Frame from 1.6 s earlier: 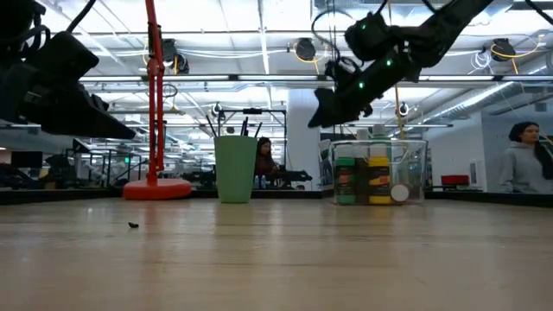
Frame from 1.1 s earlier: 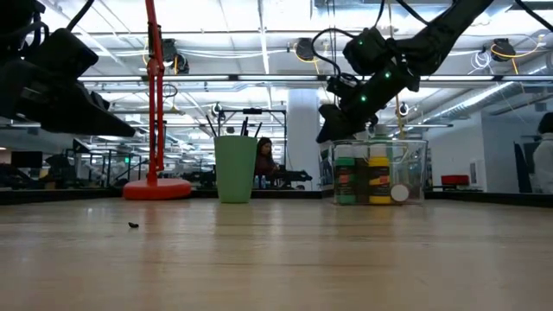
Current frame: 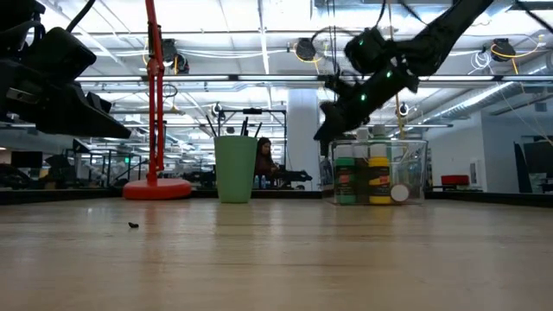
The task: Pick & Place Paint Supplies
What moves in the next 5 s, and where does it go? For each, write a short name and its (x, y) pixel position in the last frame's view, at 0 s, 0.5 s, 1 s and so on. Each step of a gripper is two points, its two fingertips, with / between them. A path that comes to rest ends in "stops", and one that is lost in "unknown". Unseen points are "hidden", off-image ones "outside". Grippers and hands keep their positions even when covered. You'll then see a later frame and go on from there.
robot's left gripper: (144, 139)/(142, 139) (142, 140)/(140, 140) (143, 137)/(141, 137) (142, 139)/(140, 138) (141, 139)/(139, 139) (141, 138)/(139, 138) (154, 83)/(153, 83) (152, 14)/(151, 14) (153, 64)/(153, 64) (151, 96)/(151, 96) (151, 97)/(151, 97)
robot's right gripper: (319, 136)/(324, 136) (348, 106)/(352, 108) (356, 133)/(361, 134) (352, 142)/(361, 143) (349, 133)/(358, 134) (338, 64)/(344, 68) (405, 10)/(405, 11) (421, 40)/(421, 40) (428, 67)/(428, 67) (424, 88)/(424, 88) (424, 85)/(424, 85)

